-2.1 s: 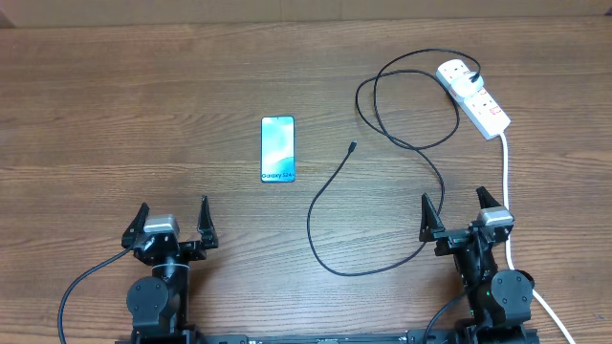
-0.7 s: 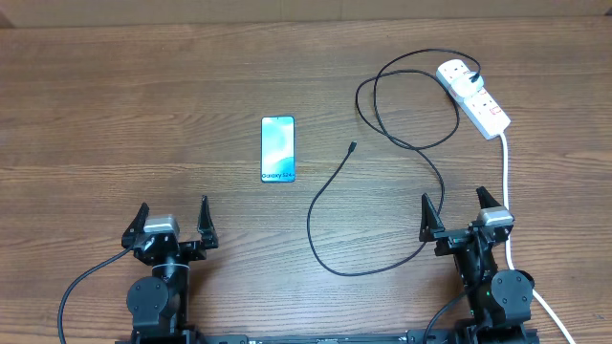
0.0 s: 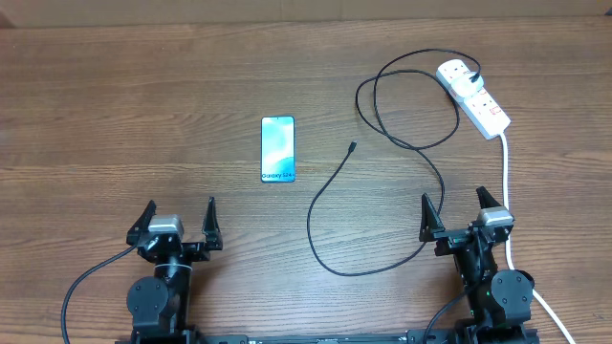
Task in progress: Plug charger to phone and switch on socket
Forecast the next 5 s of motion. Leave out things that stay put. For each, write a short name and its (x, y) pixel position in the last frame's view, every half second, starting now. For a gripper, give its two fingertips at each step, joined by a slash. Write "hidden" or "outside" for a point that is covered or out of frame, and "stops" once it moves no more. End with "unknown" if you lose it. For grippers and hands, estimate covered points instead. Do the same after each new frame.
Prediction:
robot's left gripper: (156, 203)/(208, 201) (168, 189)/(222, 198) (160, 183)/(220, 204) (175, 144)/(231, 166) (186, 132)/(237, 146) (213, 135)/(260, 136) (223, 141)/(282, 139) (239, 136)/(295, 129) (246, 140)/(296, 133) (251, 133)/(299, 127) (250, 130)/(297, 125)

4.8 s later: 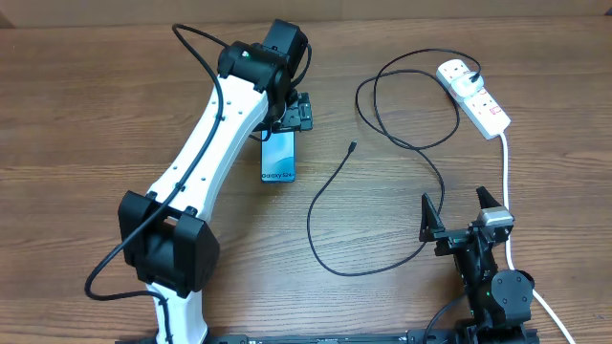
robot's left gripper: (249, 130)/(297, 124) (241, 135)/(286, 128) (255, 146)/(297, 142) (255, 146)/(296, 144) (257, 145)/(299, 144) (254, 144)/(296, 142) (255, 142)/(297, 140) (256, 146)/(297, 144) stops

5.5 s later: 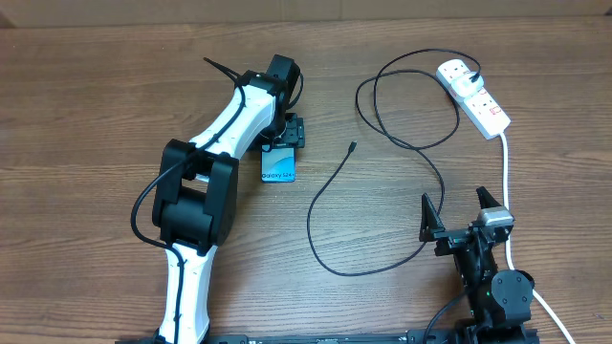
Galaxy smartphone with blue screen: (277, 149) (277, 149) (277, 149) (277, 149) (277, 149) (277, 150) (277, 154) (283, 154) (300, 144) (312, 130) (310, 115)
robot's left gripper: (260, 148)/(294, 146) (261, 149)/(293, 147) (261, 149)/(293, 147) (261, 149)/(293, 147) (262, 148)/(292, 146) (263, 148)/(292, 146) (262, 153)/(290, 151) (267, 156)/(295, 153) (291, 158)/(314, 145) (310, 137)/(320, 110) (306, 125)/(310, 93)

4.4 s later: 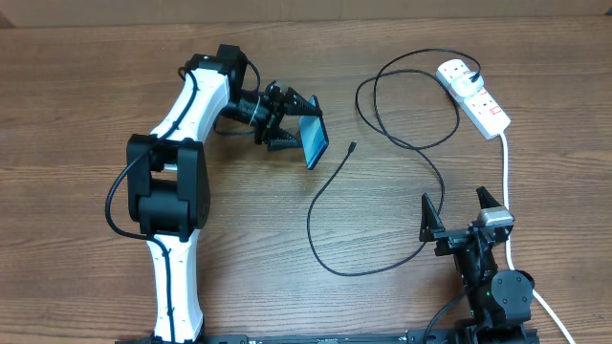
Galaxy smartphone with blue screen: (313, 133) (310, 118) (304, 112) (303, 111) (303, 111) (303, 111) (303, 111) (303, 112) (315, 121) (319, 126) (320, 130)
robot's left gripper: (308, 140)/(320, 114) (308, 128)/(313, 95) (301, 122)/(303, 89) (301, 122)/(303, 88) (301, 122)/(303, 88) (301, 121)/(303, 88) (301, 121)/(303, 88) (301, 122)/(304, 89) (311, 130)/(317, 98) (317, 139)/(326, 109) (319, 141)/(329, 111)
robot's right gripper: (428, 195)/(479, 188) (428, 195)/(479, 188) (428, 195)/(479, 188) (428, 195)/(479, 188) (401, 219)/(438, 187) (398, 185)/(437, 162) (346, 170)/(351, 138) (329, 118)/(359, 112) (317, 132)/(354, 136) (319, 131)/(352, 140) (323, 132)/(349, 142)

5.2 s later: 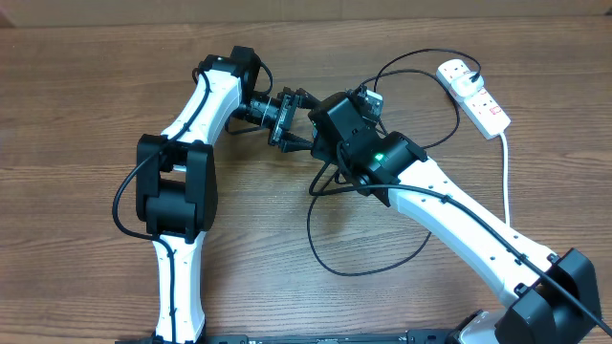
Galaxy smartphone with blue screen: (320, 131) (319, 132) (319, 132) (319, 132) (320, 132) (341, 123) (361, 115) (356, 110) (343, 106) (318, 102) (304, 90)
robot's left gripper: (321, 143)/(331, 113) (319, 145)/(331, 114) (319, 145)/(331, 114) (319, 145)/(331, 114) (319, 145)/(331, 112) (309, 132)/(323, 92) (258, 106)/(290, 81) (229, 100)/(263, 85) (264, 119)/(288, 84) (290, 115)/(304, 71) (294, 104)/(304, 66)
robot's right gripper: (325, 135)/(345, 142) (330, 134)/(342, 138) (332, 135)/(340, 138) (333, 136)/(338, 137) (336, 136)/(336, 136) (349, 134)/(349, 134) (371, 119)/(371, 119) (373, 110)/(373, 110) (356, 112)/(356, 113) (334, 103)/(334, 103) (321, 95)/(321, 95)

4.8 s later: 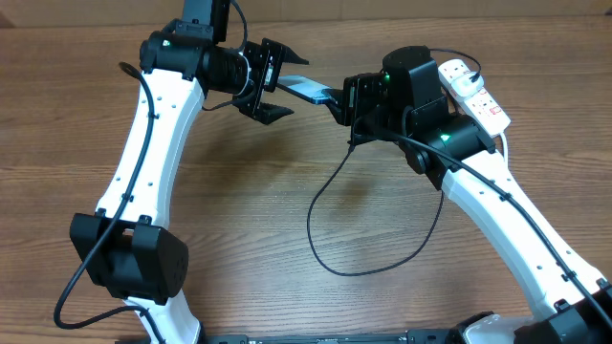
Galaxy smartphone with blue screen: (305, 91) (303, 89) (302, 88) (301, 86) (306, 82) (295, 84) (265, 78) (274, 97) stops
robot's left gripper: (293, 107)/(304, 66) (295, 102)/(303, 66) (297, 92)/(302, 66) (300, 88)/(303, 71) (302, 81)/(302, 81) (279, 79)/(279, 79) (266, 84)/(266, 84) (273, 102)/(273, 102) stops
robot's right gripper: (326, 97)/(326, 98) (319, 96)/(319, 96) (318, 96)/(318, 97) (317, 92)/(316, 94) (316, 81)/(314, 102) (326, 86)/(336, 128) (329, 123)/(369, 141) (337, 148)/(364, 157) (338, 137)/(362, 146) (344, 145)/(360, 152) (350, 146)/(366, 152)

